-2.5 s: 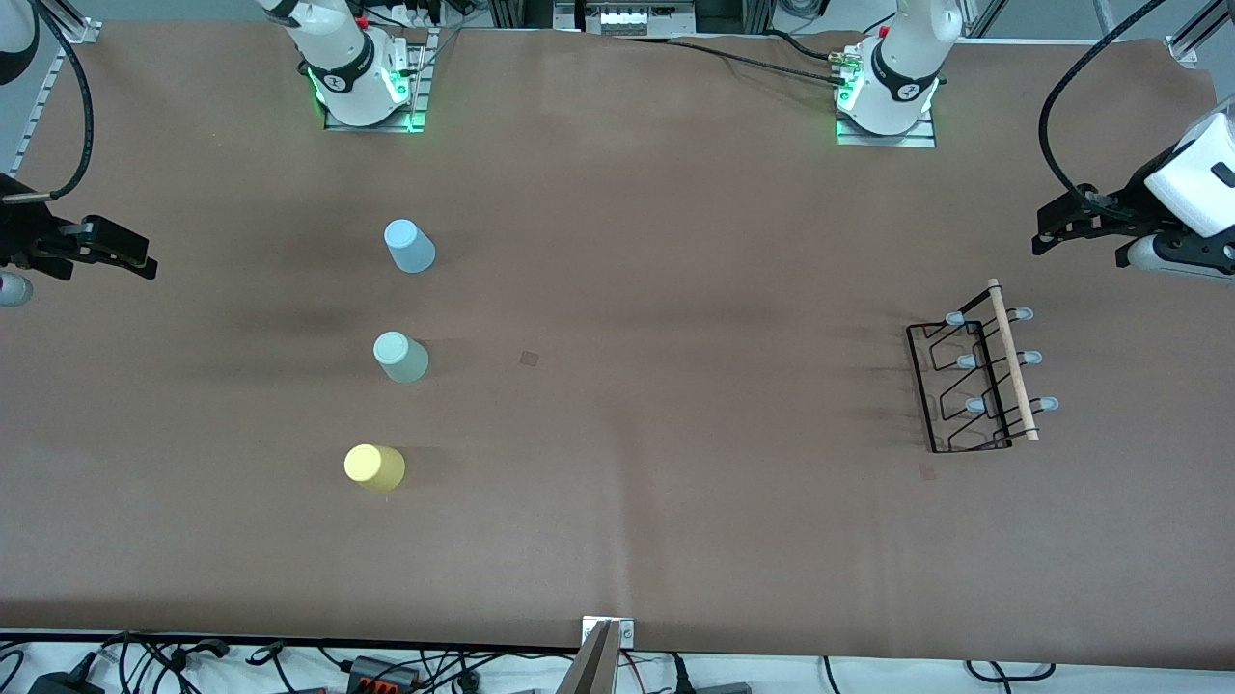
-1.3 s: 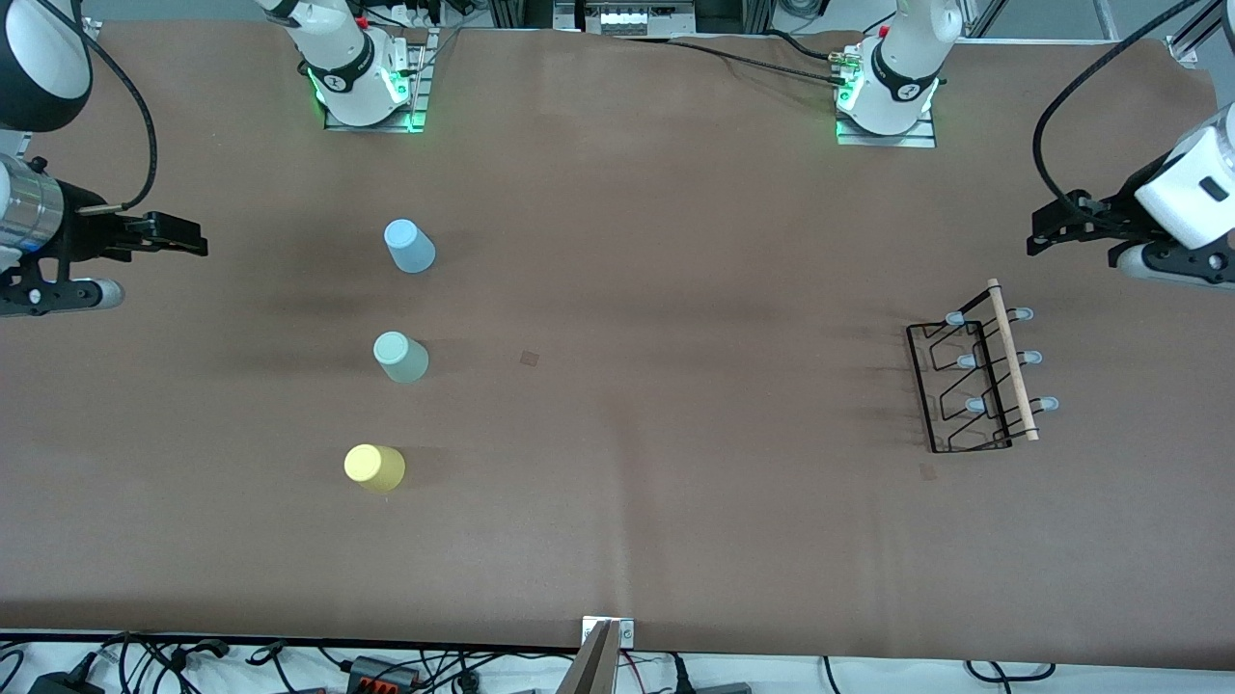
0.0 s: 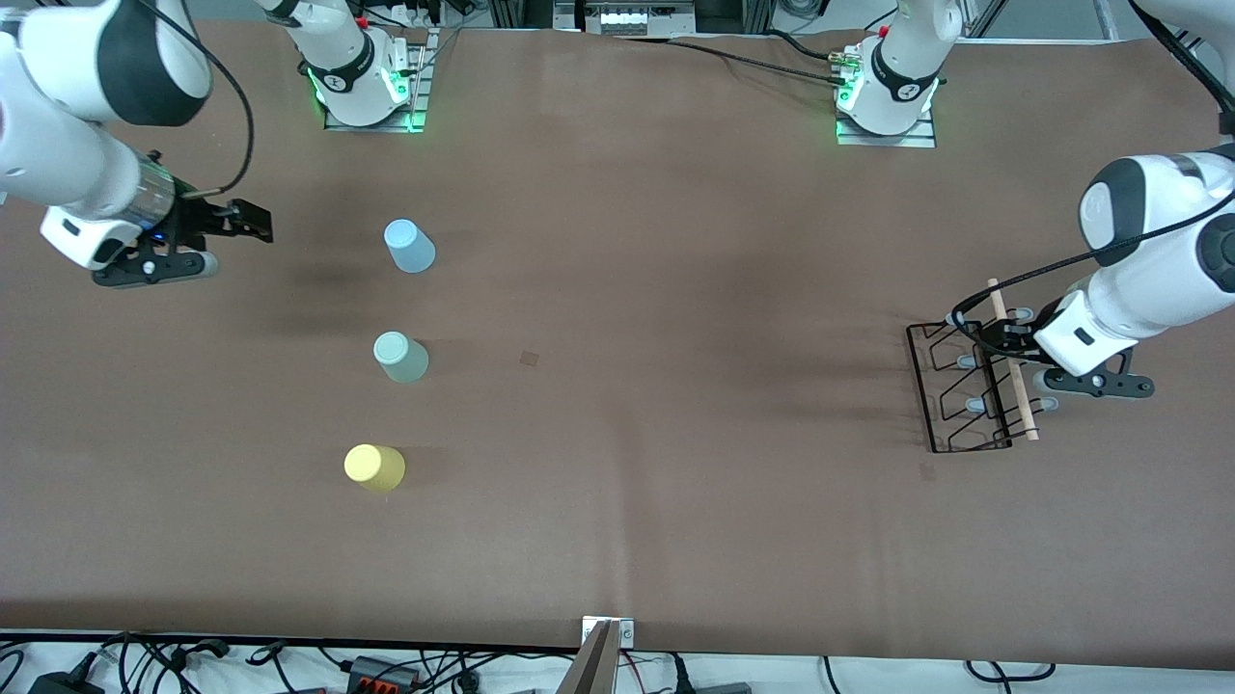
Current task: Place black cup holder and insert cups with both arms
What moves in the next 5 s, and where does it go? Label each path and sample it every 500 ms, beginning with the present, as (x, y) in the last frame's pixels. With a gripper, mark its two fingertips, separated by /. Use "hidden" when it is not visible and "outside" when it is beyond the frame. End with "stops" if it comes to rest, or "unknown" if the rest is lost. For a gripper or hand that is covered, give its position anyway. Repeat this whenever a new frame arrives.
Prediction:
black wire cup holder with wooden handle: (978, 374) (978, 374) (977, 374) (926, 359) (815, 326) (713, 309) (651, 313) (638, 314) stops
pale green cup: (399, 357) (399, 357) (399, 357) (401, 357) (404, 358) (405, 359) (405, 359) (406, 359) (399, 351) (381, 335) (486, 290)
robot's left gripper: (988, 351)/(1041, 356) (986, 352)/(1023, 353) (1004, 358)/(1014, 358) (993, 331)/(1004, 332) (854, 277)/(865, 279) (714, 272)/(725, 273) (634, 280)/(644, 281) (625, 288)/(654, 290) (690, 270)/(754, 276) (889, 278)/(964, 292) (1022, 288)/(1099, 298)
robot's right gripper: (206, 246)/(267, 237) (248, 270)/(306, 260) (313, 320)/(369, 313) (339, 351)/(392, 344) (365, 351)/(416, 347) (377, 357)/(426, 352) (377, 358)/(427, 353) (381, 358)/(425, 354) (380, 354)/(415, 351) (350, 330)/(390, 330) (460, 275)/(499, 288)

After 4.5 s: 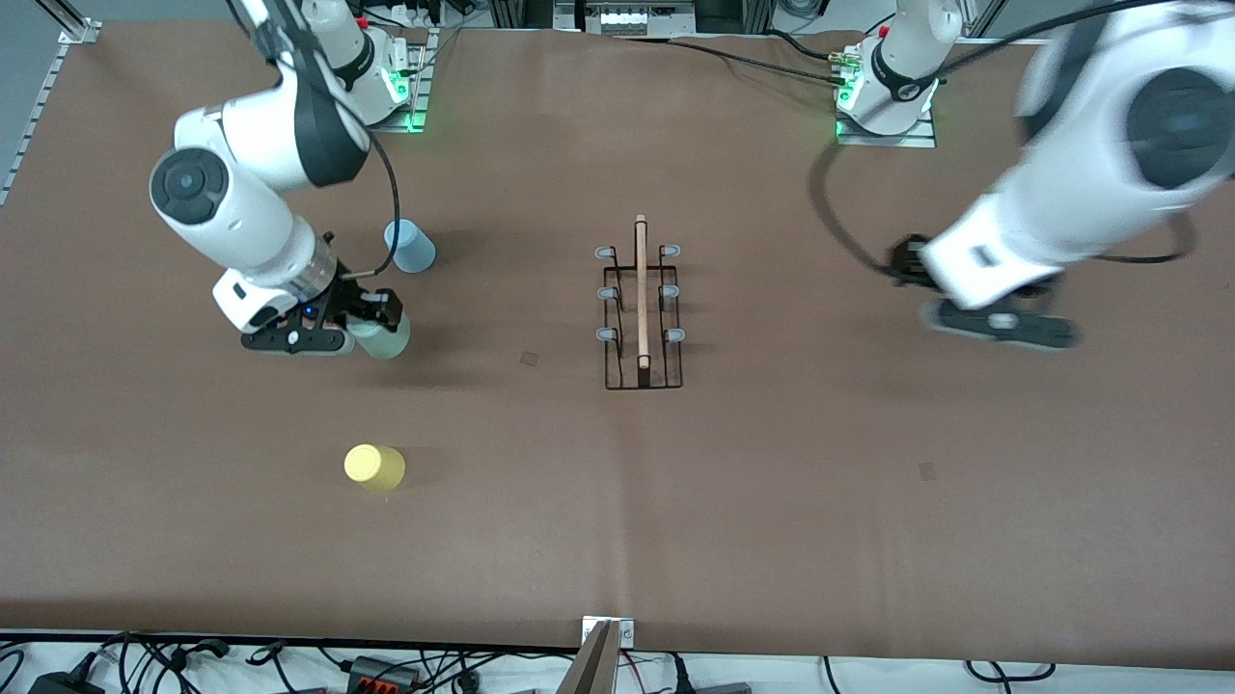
pale green cup: (380, 334) (493, 287) (608, 258) stops
robot's left gripper: (902, 279)/(979, 292) (1026, 289)/(1102, 300) (1056, 251)/(1137, 266) (1066, 244)/(1149, 259) (1065, 245)/(1147, 259) (1068, 245)/(1150, 259) stops
robot's right gripper: (352, 327)/(392, 328) (470, 271)/(509, 284) (585, 242)/(620, 258) (583, 247)/(617, 263) (587, 233)/(621, 248) (547, 254)/(599, 273) (347, 350)/(407, 352) (310, 436)/(367, 434) (334, 461)/(388, 458) (342, 469)/(391, 466) (347, 474)/(385, 470)

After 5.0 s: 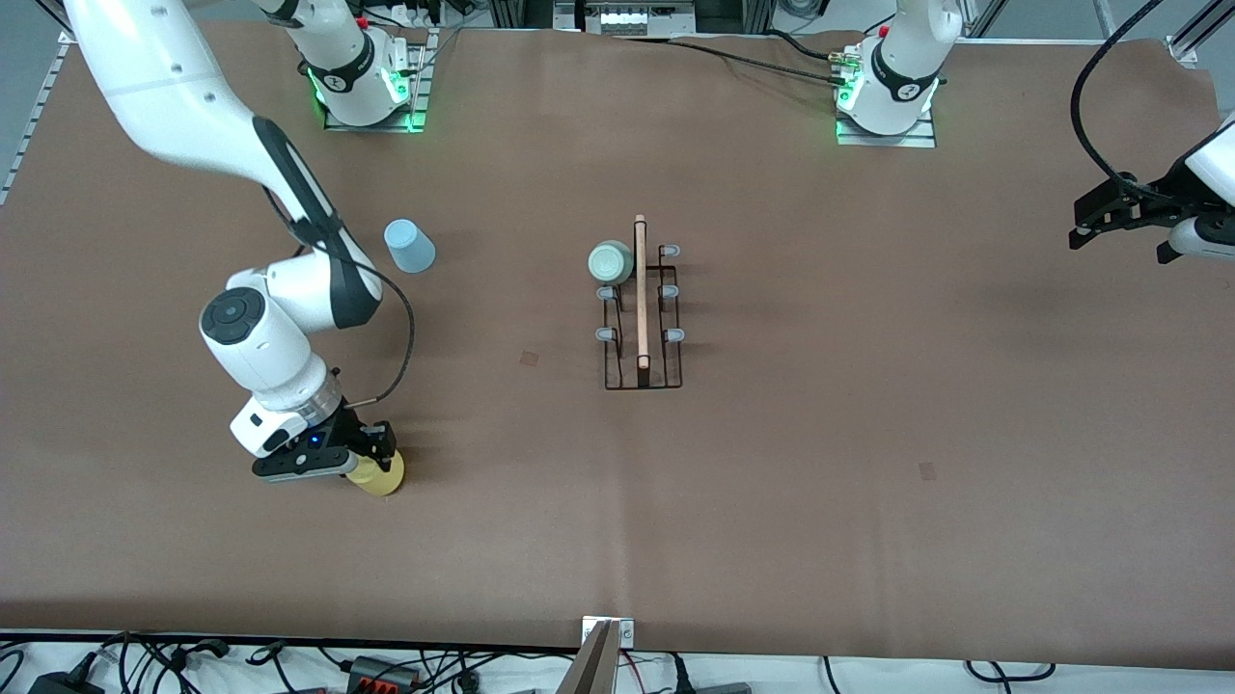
yellow cup: (374, 468) (410, 372) (553, 324) (602, 335) (606, 338) stops
robot's right gripper: (346, 472)/(384, 468) (374, 372)/(419, 376) (519, 318)/(560, 327) (572, 329)/(611, 336) (575, 331)/(614, 337) (573, 337)/(614, 344) (484, 343)/(544, 359) (157, 298)/(224, 318) (31, 251)/(104, 269) (96, 261)/(170, 269) (95, 261)/(171, 266)

